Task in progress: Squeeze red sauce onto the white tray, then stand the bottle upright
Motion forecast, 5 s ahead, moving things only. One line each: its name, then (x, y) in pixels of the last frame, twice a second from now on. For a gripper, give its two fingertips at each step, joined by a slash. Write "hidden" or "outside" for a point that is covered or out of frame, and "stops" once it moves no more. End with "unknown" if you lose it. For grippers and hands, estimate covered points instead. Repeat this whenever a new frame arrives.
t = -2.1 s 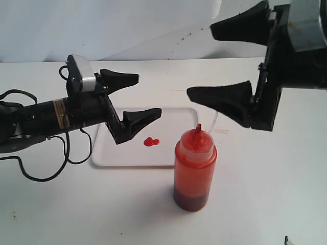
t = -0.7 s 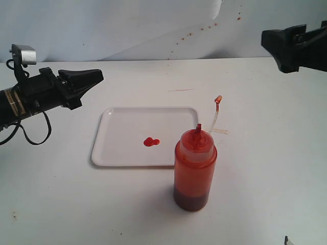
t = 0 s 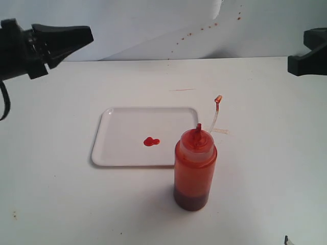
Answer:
robot's left gripper: (92, 33)/(92, 33) outside outside outside outside outside outside outside outside outside outside

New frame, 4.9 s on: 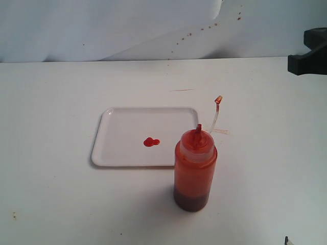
robot's right gripper: (308, 34)/(308, 34) (315, 26)/(315, 26) outside outside outside outside outside outside outside outside outside

